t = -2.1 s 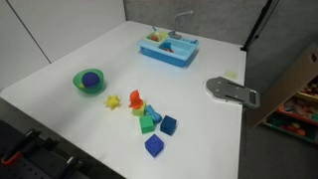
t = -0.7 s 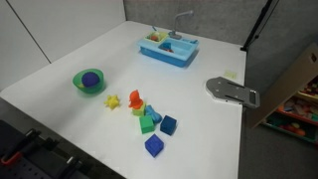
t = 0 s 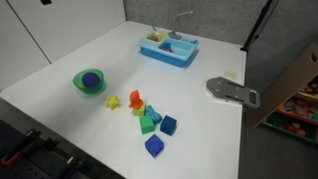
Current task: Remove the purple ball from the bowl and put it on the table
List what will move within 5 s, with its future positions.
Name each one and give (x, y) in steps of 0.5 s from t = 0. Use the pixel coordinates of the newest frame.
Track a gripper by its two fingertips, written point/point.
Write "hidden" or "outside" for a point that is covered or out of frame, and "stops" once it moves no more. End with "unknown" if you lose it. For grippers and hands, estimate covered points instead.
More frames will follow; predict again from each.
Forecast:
gripper: (46, 4)/outside (78, 26)/(66, 13) (85, 40)/(74, 27) (85, 47)/(74, 34) (82, 61)/(71, 51) (86, 74)/(73, 66) (90, 79)/(75, 74) (90, 78)/(75, 73) (93, 79)/(78, 74) (94, 78)/(80, 75) (96, 80)/(84, 77)

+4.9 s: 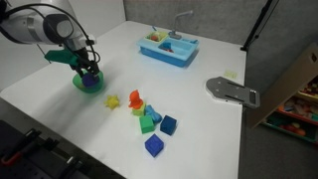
purple spiky ball: (90, 80) (89, 76) (89, 65) (101, 57) (116, 65) (122, 82) (125, 89) (151, 88) (161, 77) (169, 67) (169, 67)
gripper: (96, 80)/(84, 78) (93, 79)/(84, 77) (92, 66)/(82, 64) (104, 55)/(95, 53) (121, 64)/(113, 61) (125, 84)/(117, 79) (125, 91)/(116, 85) (120, 88)/(108, 81) (107, 81)/(94, 73) (99, 70)/(86, 62) (91, 53)/(77, 46)

